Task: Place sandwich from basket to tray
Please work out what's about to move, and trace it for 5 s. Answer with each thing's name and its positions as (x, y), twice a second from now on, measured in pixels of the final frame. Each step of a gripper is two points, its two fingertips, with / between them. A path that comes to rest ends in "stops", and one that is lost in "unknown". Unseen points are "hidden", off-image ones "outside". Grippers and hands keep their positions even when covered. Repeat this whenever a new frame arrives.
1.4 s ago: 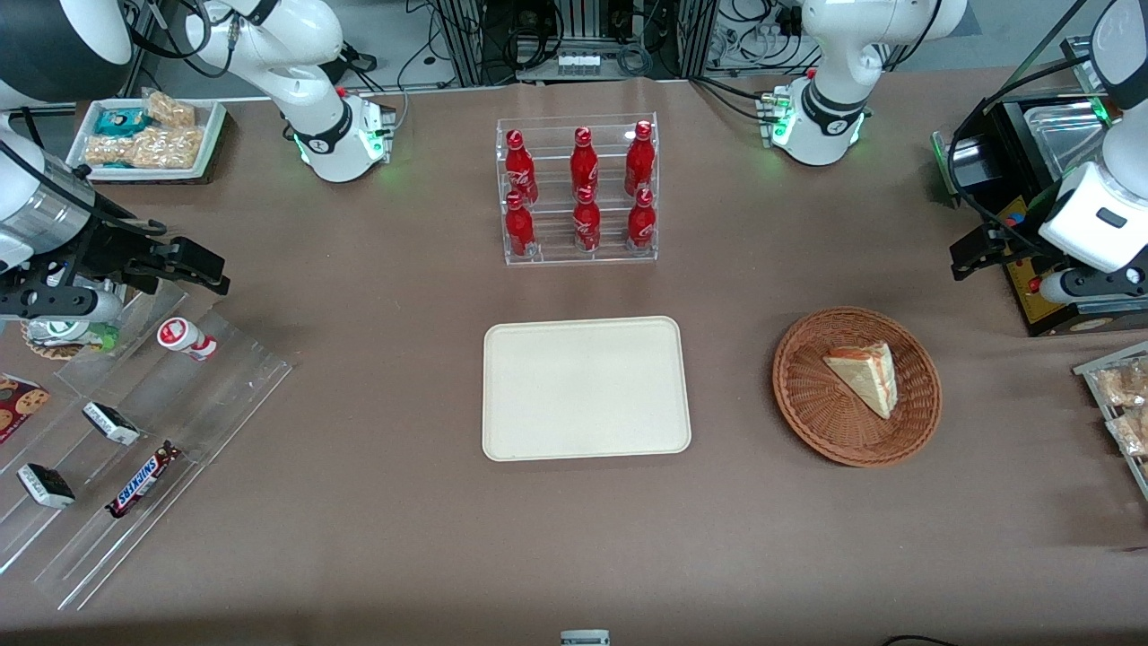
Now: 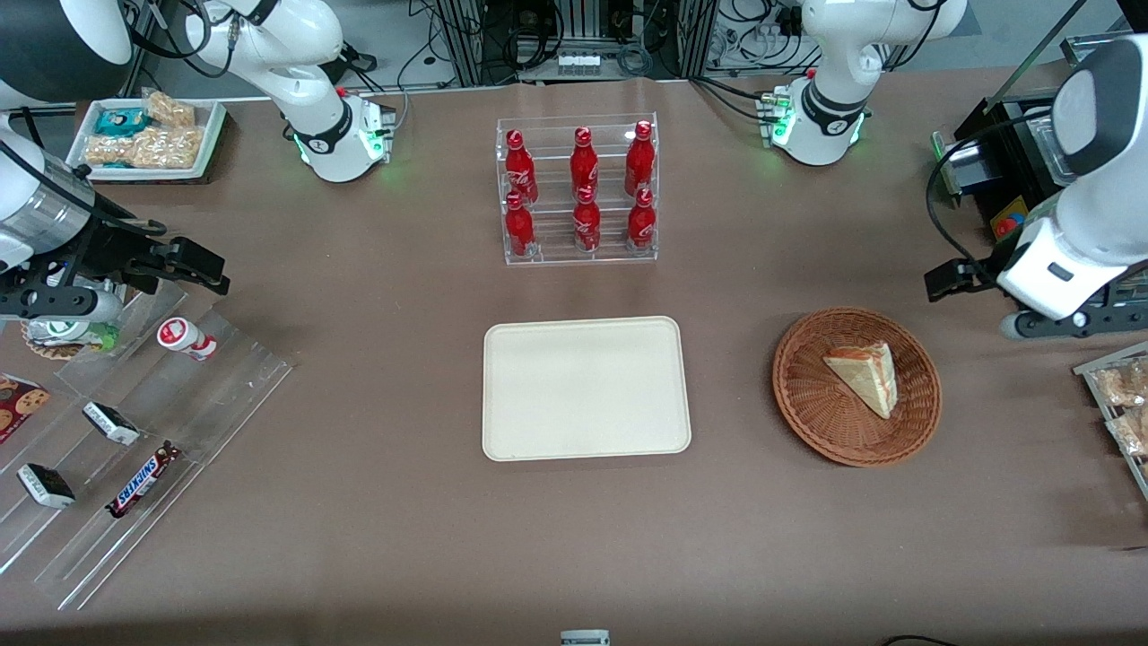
triangular sandwich: (866, 377) (866, 377) (866, 377) (866, 377) (866, 379) (765, 389) (638, 393) (616, 389) (596, 385) stops
gripper: (933, 296)/(1001, 290) (894, 331)/(952, 324) (870, 364)/(911, 338) (863, 381)/(886, 348) (868, 374)/(877, 361) (767, 374)/(774, 369) (633, 373)/(641, 371) (591, 363)/(599, 362) (576, 371)/(601, 367) (609, 352)/(665, 339) (733, 377)/(789, 356)

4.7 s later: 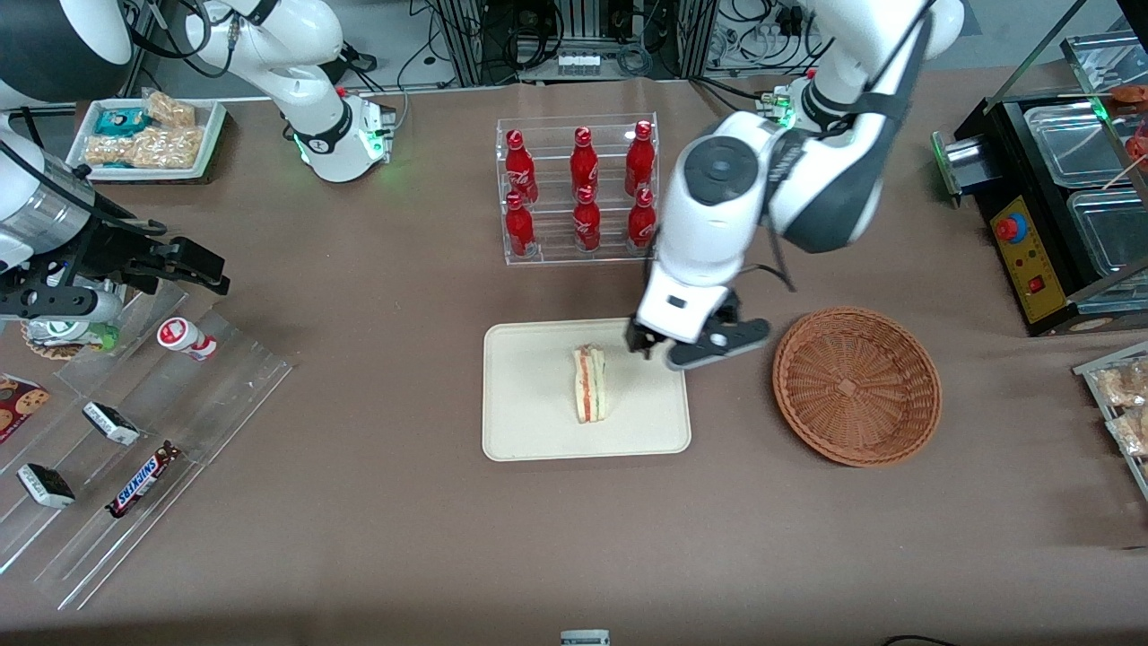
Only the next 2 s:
gripper: (651, 356)/(707, 338) (791, 373)/(848, 352) (894, 325)/(959, 309) (962, 279)/(1033, 275) (968, 271)/(1041, 269)

